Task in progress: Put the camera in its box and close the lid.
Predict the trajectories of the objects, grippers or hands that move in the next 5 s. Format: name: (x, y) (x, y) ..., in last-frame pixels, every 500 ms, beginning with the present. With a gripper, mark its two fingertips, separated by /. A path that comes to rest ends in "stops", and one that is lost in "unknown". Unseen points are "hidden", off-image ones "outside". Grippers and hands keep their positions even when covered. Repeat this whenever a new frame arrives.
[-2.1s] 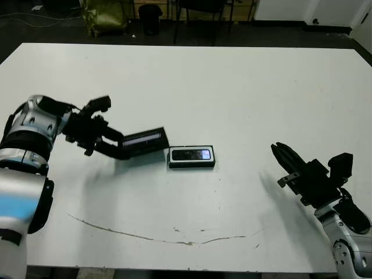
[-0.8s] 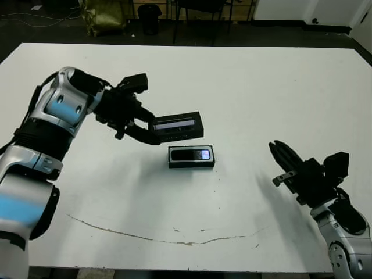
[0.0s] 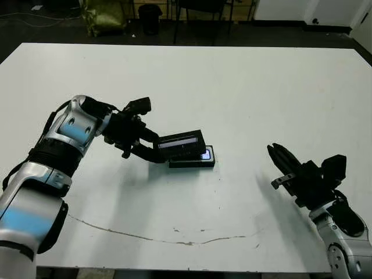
black box lid: (180, 146) (184, 148) (184, 148) (185, 148) (183, 147) (181, 146) (180, 146) (183, 147) (185, 147) (187, 148) (190, 152)
left gripper: (163, 141)/(166, 160) (168, 143)/(170, 163) (167, 143)/(169, 163) (169, 142)/(171, 162) (168, 142)/(169, 162) (166, 141)/(168, 161) (166, 141)/(167, 161) (168, 142)/(170, 162) (170, 142)/(172, 162) (172, 143)/(174, 163) (174, 146)/(175, 166)

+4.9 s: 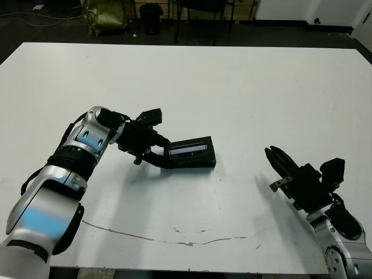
left gripper: (174, 146)/(175, 166) (174, 146)/(176, 166) (177, 147)/(177, 167) (178, 147)/(179, 167) (178, 147)/(179, 168) (179, 148)/(179, 168) (180, 148)/(180, 168) (188, 141)/(183, 159) (197, 133)/(187, 147) (206, 124)/(191, 135) (204, 112)/(200, 125)
right gripper: (265, 148)/(270, 146) (264, 149)/(270, 147) (265, 150)/(270, 148) (265, 150)/(269, 148) (264, 151)/(269, 148) (263, 151)/(268, 149) stops

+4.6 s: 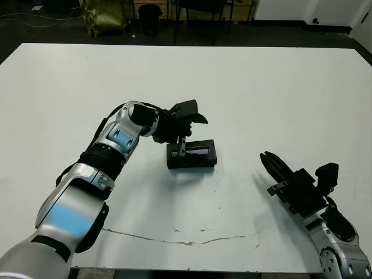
left gripper: (208, 123)/(192, 133) (203, 110)/(202, 123) (198, 97)/(212, 114) (206, 112)/(210, 119) (208, 122)/(211, 127) (207, 135)/(210, 138) (205, 146)/(207, 149) (206, 150)/(208, 153) (215, 150)/(215, 153) (207, 142)/(208, 145) (196, 138)/(197, 140)

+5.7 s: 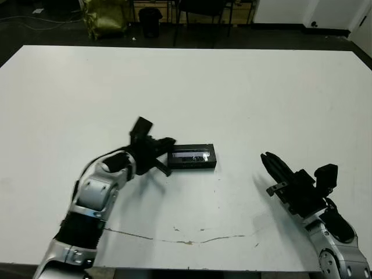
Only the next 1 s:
left gripper: (174, 139)/(176, 141) (135, 122)/(137, 124) (102, 107)/(105, 108)
right gripper: (261, 154)/(266, 152) (269, 146)/(275, 144) (281, 133)/(288, 132)

